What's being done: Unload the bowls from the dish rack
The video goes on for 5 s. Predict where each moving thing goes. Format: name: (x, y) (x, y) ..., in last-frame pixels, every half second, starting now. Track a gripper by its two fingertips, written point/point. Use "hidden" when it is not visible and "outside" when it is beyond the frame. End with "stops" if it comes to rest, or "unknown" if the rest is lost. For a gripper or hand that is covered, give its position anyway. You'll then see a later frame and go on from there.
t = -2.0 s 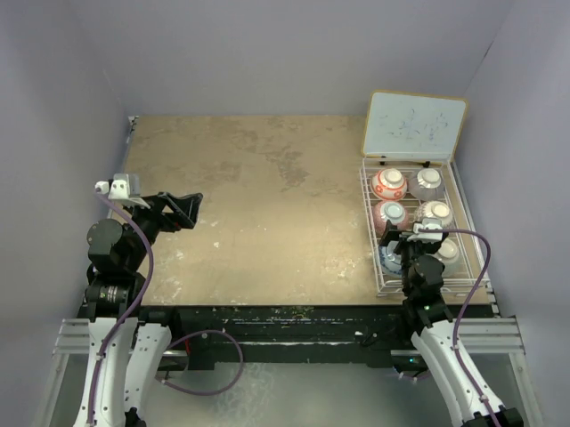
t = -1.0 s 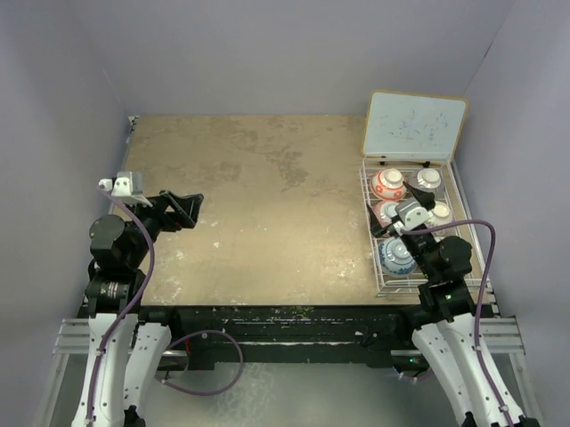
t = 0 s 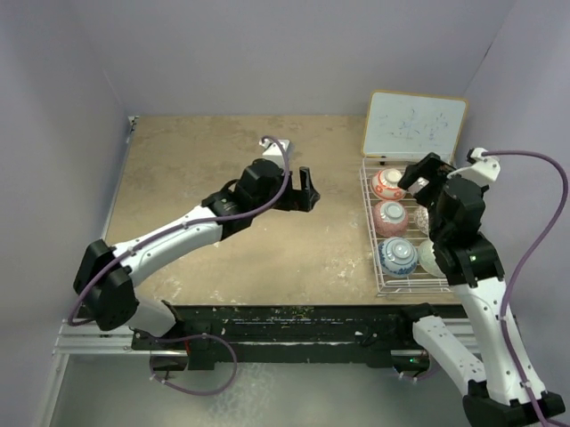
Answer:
white wire dish rack: (420, 226) (420, 226) (420, 226) (420, 226) (420, 226) (420, 226) (405, 225) (370, 221) (338, 216) (315, 213) (292, 210)
brown-patterned white bowl: (435, 216) (435, 216) (435, 216) (435, 216) (435, 216) (435, 216) (419, 217) (386, 216) (357, 212) (336, 208) (315, 205)
orange and white bowl: (389, 184) (389, 184) (389, 184) (389, 184) (389, 184) (389, 184) (374, 185) (344, 182) (318, 176) (298, 173) (278, 170)
grey bowl: (427, 184) (427, 184) (427, 184) (427, 184) (427, 184) (427, 184) (411, 184) (380, 181) (355, 177) (335, 174) (314, 171)
pink bowl: (390, 218) (390, 218) (390, 218) (390, 218) (390, 218) (390, 218) (375, 219) (341, 215) (313, 210) (292, 206) (271, 202)
blue and white bowl: (397, 256) (397, 256) (397, 256) (397, 256) (397, 256) (397, 256) (382, 257) (346, 253) (313, 247) (290, 243) (268, 240)
pale green bowl: (440, 256) (440, 256) (440, 256) (440, 256) (440, 256) (440, 256) (425, 257) (388, 254) (355, 249) (332, 245) (309, 241)
robot's left gripper: (290, 191)/(318, 195) (333, 192)/(361, 196) (361, 193)/(384, 198) (367, 203)/(383, 205) (370, 205)/(381, 206) (374, 209)/(379, 209) (362, 210)/(366, 210) (323, 204)/(327, 204) (284, 189)/(286, 188) (256, 187)/(258, 186) (246, 189)/(248, 188)
robot's right gripper: (409, 165)/(441, 182) (413, 180)/(444, 200) (413, 190)/(442, 209) (413, 193)/(443, 210) (411, 194)/(441, 211) (408, 196)/(437, 211) (392, 194)/(423, 208) (375, 196)/(404, 208) (363, 196)/(390, 206) (358, 204)/(379, 211) (332, 219)/(349, 222)

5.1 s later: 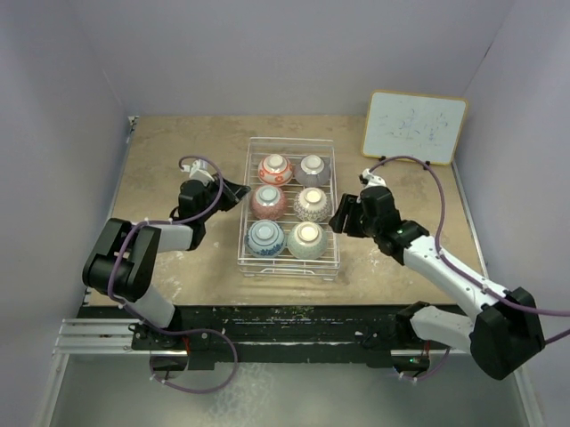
white wire dish rack: (289, 210) (287, 210) (281, 206) (274, 201) (269, 197) (270, 197) (270, 197) (270, 197) (269, 196) (269, 196) (268, 181)
brown-patterned white bowl: (312, 205) (308, 204) (299, 197) (288, 187) (281, 181) (281, 181) (281, 181) (281, 181) (281, 180) (281, 180) (277, 165)
orange and white bowl: (275, 170) (270, 172) (254, 173) (236, 174) (227, 177) (228, 177) (228, 177) (228, 177) (228, 177) (227, 176) (225, 171)
grey bowl: (312, 171) (306, 171) (290, 165) (270, 159) (257, 157) (257, 157) (257, 157) (257, 157) (256, 156) (255, 156) (246, 148)
pink bowl: (268, 202) (265, 205) (257, 205) (249, 205) (246, 206) (248, 206) (248, 206) (248, 206) (247, 205) (247, 204) (251, 194)
blue and white bowl: (265, 239) (264, 241) (265, 240) (268, 236) (272, 233) (274, 231) (274, 231) (274, 231) (274, 231) (274, 230) (284, 211)
pale green bowl: (306, 240) (306, 241) (305, 232) (303, 219) (303, 209) (305, 207) (305, 207) (305, 207) (305, 207) (305, 206) (306, 183)
robot's left gripper: (246, 189)/(248, 188) (242, 193)/(244, 192) (234, 197)/(236, 196) (228, 204)/(230, 203) (225, 209)/(229, 206) (225, 215)/(240, 205) (222, 217)/(238, 207) (220, 219)/(235, 210) (215, 223)/(232, 214) stops
robot's right gripper: (331, 221)/(346, 223) (337, 223)/(337, 223) (333, 208)/(333, 208) (327, 188)/(327, 188) (321, 177)/(321, 177) (344, 143)/(369, 147) (346, 196)/(367, 203) (336, 207)/(346, 215) (330, 207)/(335, 211) (330, 208)/(331, 209) (337, 178)/(339, 179)

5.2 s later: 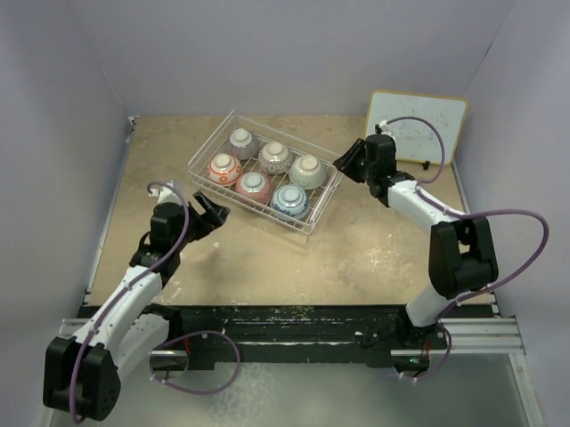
white wire dish rack: (268, 174) (268, 174) (268, 174) (268, 174) (267, 175) (264, 186) (266, 193) (270, 193) (271, 192) (263, 187) (251, 184)
brown-patterned white bowl: (275, 157) (275, 157) (275, 157) (275, 157) (274, 158) (267, 169) (266, 176) (269, 178) (268, 176) (256, 172) (245, 170)
orange and white bowl: (224, 169) (224, 169) (224, 169) (224, 169) (224, 170) (220, 189) (220, 202) (223, 205) (224, 206) (217, 205) (205, 201)
grey bowl: (241, 144) (241, 144) (241, 144) (241, 144) (240, 145) (230, 160) (228, 171) (231, 174) (230, 174) (218, 173) (208, 169)
pink bowl: (254, 189) (254, 189) (254, 189) (254, 189) (253, 189) (254, 203) (258, 212) (262, 214) (264, 211) (256, 207) (244, 204)
blue and white bowl: (289, 202) (289, 202) (289, 202) (289, 202) (289, 202) (294, 210) (299, 215) (303, 216) (305, 212) (297, 204) (284, 201)
pale green bowl: (307, 172) (307, 172) (307, 172) (307, 172) (307, 171) (303, 176) (304, 180) (306, 180) (305, 177) (294, 170) (282, 168)
robot's left gripper: (207, 221)/(227, 209) (192, 176)/(216, 160) (194, 112)/(224, 117) (204, 131)/(219, 136) (210, 139)/(211, 140) (201, 160)/(201, 160) (203, 178)/(203, 178) (206, 180)/(206, 180) (205, 179)/(205, 179) (195, 181)/(195, 181) (180, 175)/(180, 175)
robot's right gripper: (335, 162)/(342, 167) (350, 161)/(371, 171) (352, 171)/(373, 179) (346, 178)/(366, 185) (346, 179)/(366, 186) (343, 184)/(362, 190) (335, 185)/(351, 189) (340, 187)/(341, 187) (339, 182)/(339, 182) (328, 171)/(328, 171) (312, 168)/(312, 168)

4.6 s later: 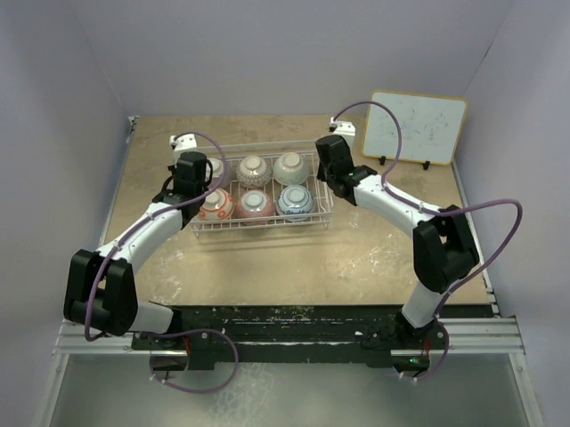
white wire dish rack: (261, 186) (249, 183) stops
brown-patterned white bowl: (254, 172) (243, 169) (243, 170) (242, 171) (242, 171) (242, 171) (242, 171) (241, 171) (240, 172) (239, 169) (238, 163)
orange and white bowl: (216, 205) (202, 200) stops
pink bowl: (255, 206) (241, 204) stops
blue and white bowl: (295, 202) (282, 201) stops
pale green bowl: (291, 169) (280, 167) stops
robot's left gripper: (191, 181)/(191, 181) (179, 175)/(179, 174) (172, 183)/(194, 178) (178, 181)/(204, 175) (186, 191)/(213, 185) (185, 197)/(212, 191) (183, 205)/(210, 198) (184, 205)/(211, 198) (188, 205)/(214, 198) (190, 206)/(216, 200) (194, 206)/(219, 199)
robot's right gripper: (324, 169)/(325, 169) (311, 169)/(312, 169) (306, 178)/(317, 178) (305, 169)/(330, 169) (257, 160)/(286, 151) (235, 165)/(260, 154) (225, 162)/(248, 151) (229, 168)/(246, 160) (232, 165)/(245, 159) (232, 164)/(245, 158) (231, 155)/(244, 149)

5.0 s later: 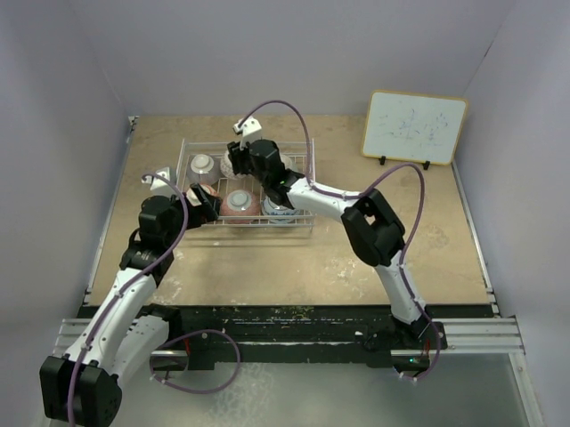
brown-patterned white bowl: (238, 163) (248, 151) (277, 167) (266, 177) (263, 178) (261, 180) (260, 183) (260, 184) (261, 184) (287, 182) hidden
robot's left gripper: (195, 205)/(220, 199) (215, 193)/(235, 188) (233, 193)/(247, 193) (246, 192)/(252, 194) (257, 193)/(261, 196) (257, 188)/(261, 190) (260, 183)/(263, 185) (262, 183)/(262, 183) (268, 187)/(268, 187) (297, 193)/(297, 193) (349, 209)/(349, 209)
robot's right gripper: (231, 154)/(244, 148) (250, 141)/(263, 137) (281, 155)/(293, 153) (273, 167)/(281, 165) (272, 166)/(279, 164) (272, 170)/(279, 168) (268, 173)/(275, 171) (268, 172)/(274, 170) (272, 171)/(279, 169) (301, 160)/(314, 159) (374, 163)/(386, 169)

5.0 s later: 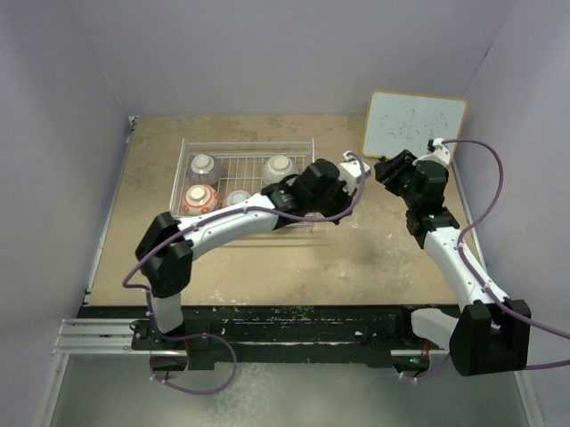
brown-patterned white bowl: hidden (335, 216) (340, 219) (340, 219) (340, 219) (340, 219) (341, 218) (335, 209) (340, 204) (357, 202) (369, 201)
robot's left gripper: (350, 211)/(350, 211) (348, 228)/(348, 228) (344, 234)/(345, 237) (340, 227)/(348, 244) (298, 186)/(314, 198) (238, 187)/(259, 190) (239, 189)/(260, 192) (240, 189)/(261, 192) (242, 188)/(262, 191) (247, 190)/(267, 193) (249, 187)/(270, 190)
robot's right gripper: (376, 164)/(387, 171) (382, 168)/(398, 178) (390, 173)/(407, 184) (390, 175)/(408, 185) (374, 186)/(393, 190) (345, 196)/(360, 194) (335, 207)/(349, 204) (347, 205)/(348, 205) (356, 202)/(356, 202) (382, 200)/(383, 200) (376, 190)/(394, 194)

